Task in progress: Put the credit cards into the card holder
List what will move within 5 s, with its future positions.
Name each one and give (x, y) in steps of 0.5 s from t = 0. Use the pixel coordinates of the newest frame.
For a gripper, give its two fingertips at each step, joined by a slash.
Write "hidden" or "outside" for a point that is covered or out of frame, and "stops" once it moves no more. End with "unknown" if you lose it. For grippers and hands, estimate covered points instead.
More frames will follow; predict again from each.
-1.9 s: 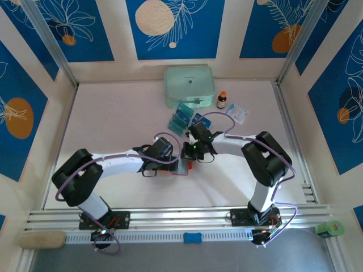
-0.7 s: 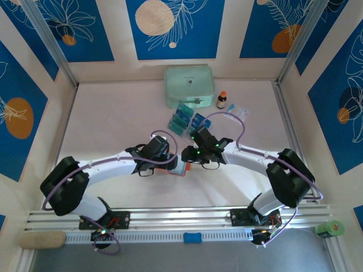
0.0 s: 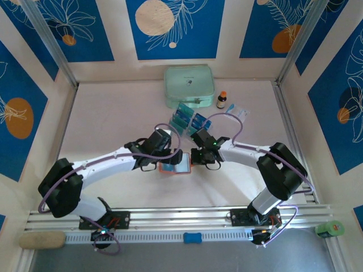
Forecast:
robot's left gripper: (159, 152)/(178, 155) (166, 154)/(184, 157) (161, 161)/(179, 164) (160, 161)/(178, 164) (160, 160)/(178, 163) (157, 161)/(175, 164) (155, 162)/(174, 165) (156, 162)/(171, 165) stops
robot's right gripper: (197, 159)/(197, 159) (196, 158)/(196, 158) (195, 159)/(196, 159) (190, 147)/(192, 147) (184, 155)/(185, 155) (184, 157)/(184, 157) (181, 157)/(181, 157) (179, 157)/(180, 157) (179, 155)/(181, 156) (177, 157)/(181, 158) (175, 156)/(178, 157)

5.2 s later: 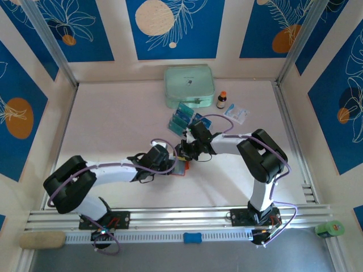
robot's left gripper: (157, 162)/(171, 164) (151, 154)/(170, 156) (141, 154)/(160, 154) (139, 160)/(159, 161) (139, 162)/(159, 163) (141, 158)/(161, 159) (143, 156)/(162, 157) (143, 156)/(163, 158) (142, 160)/(161, 161) stops
robot's right gripper: (174, 156)/(177, 157) (167, 152)/(173, 155) (157, 152)/(164, 154) (157, 153)/(164, 156) (161, 146)/(168, 148) (188, 160)/(197, 161) (189, 163)/(196, 163) (195, 161)/(196, 161) (194, 146)/(199, 146) (196, 132)/(204, 130) (194, 127)/(214, 124)

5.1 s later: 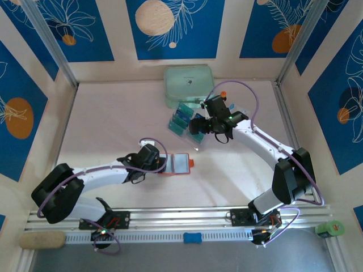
teal credit card: (196, 136) (196, 136) (196, 136) (196, 136) (196, 136) (194, 135) (190, 132) (187, 132) (186, 143) (181, 154) (175, 156)
robot's left gripper: (142, 160)/(161, 161) (142, 160)/(161, 161) (142, 160)/(161, 161) (142, 160)/(161, 161) (142, 160)/(161, 161) (142, 160)/(161, 161) (142, 159)/(161, 160) (145, 155)/(164, 157) (147, 155)/(166, 158) (144, 159)/(163, 162) (140, 162)/(160, 165)
robot's right gripper: (194, 127)/(214, 124) (193, 124)/(212, 120) (195, 129)/(202, 126) (194, 130)/(200, 128) (195, 131)/(200, 128) (195, 132)/(197, 130) (194, 130)/(194, 129) (189, 124)/(189, 124) (191, 142)/(191, 142) (183, 149)/(184, 149) (179, 153)/(179, 153)

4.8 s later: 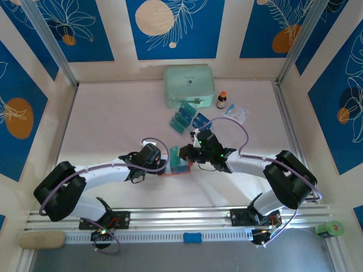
teal credit card: (175, 156) (175, 156) (174, 156) (175, 159) (174, 160) (174, 162) (174, 163) (173, 163) stops
robot's right gripper: (179, 153)/(179, 153) (179, 153)/(179, 153) (178, 154)/(178, 154) (179, 155)/(179, 156) (178, 157)/(178, 157) (179, 159)/(179, 159) (178, 161)/(179, 161) stops

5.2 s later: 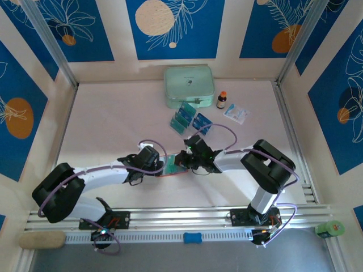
teal credit card: (171, 164) (170, 165) (170, 165) (165, 166) stops
robot's left gripper: (138, 163)/(158, 165) (135, 163)/(155, 164) (133, 165)/(153, 165) (133, 165)/(153, 165) (129, 164)/(150, 163) (129, 166)/(149, 166) (129, 166)/(149, 165) (126, 164)/(146, 163) (127, 164)/(147, 162) stops
robot's right gripper: (176, 161)/(176, 162) (176, 159)/(181, 160) (173, 158)/(174, 158) (167, 163)/(167, 163) (169, 160)/(169, 160) (172, 164)/(172, 164) (168, 164)/(168, 164) (169, 158)/(169, 158) (170, 158)/(170, 158) (170, 161)/(170, 161) (169, 163)/(169, 163)

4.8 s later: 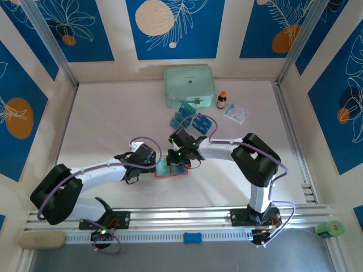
robot's left gripper: (129, 164)/(149, 163) (129, 164)/(149, 163) (129, 154)/(150, 154) (138, 153)/(158, 153) (149, 157)/(169, 158) (152, 158)/(172, 158) (153, 160)/(173, 160) (152, 162)/(171, 163) stops
robot's right gripper: (169, 163)/(169, 163) (168, 161)/(168, 161) (177, 154)/(177, 154) (187, 152)/(188, 152) (187, 155)/(187, 155) (184, 155)/(184, 155) (180, 159)/(181, 159) (179, 159)/(179, 159) (179, 158)/(182, 158) (178, 160)/(181, 160) (176, 161)/(178, 161)

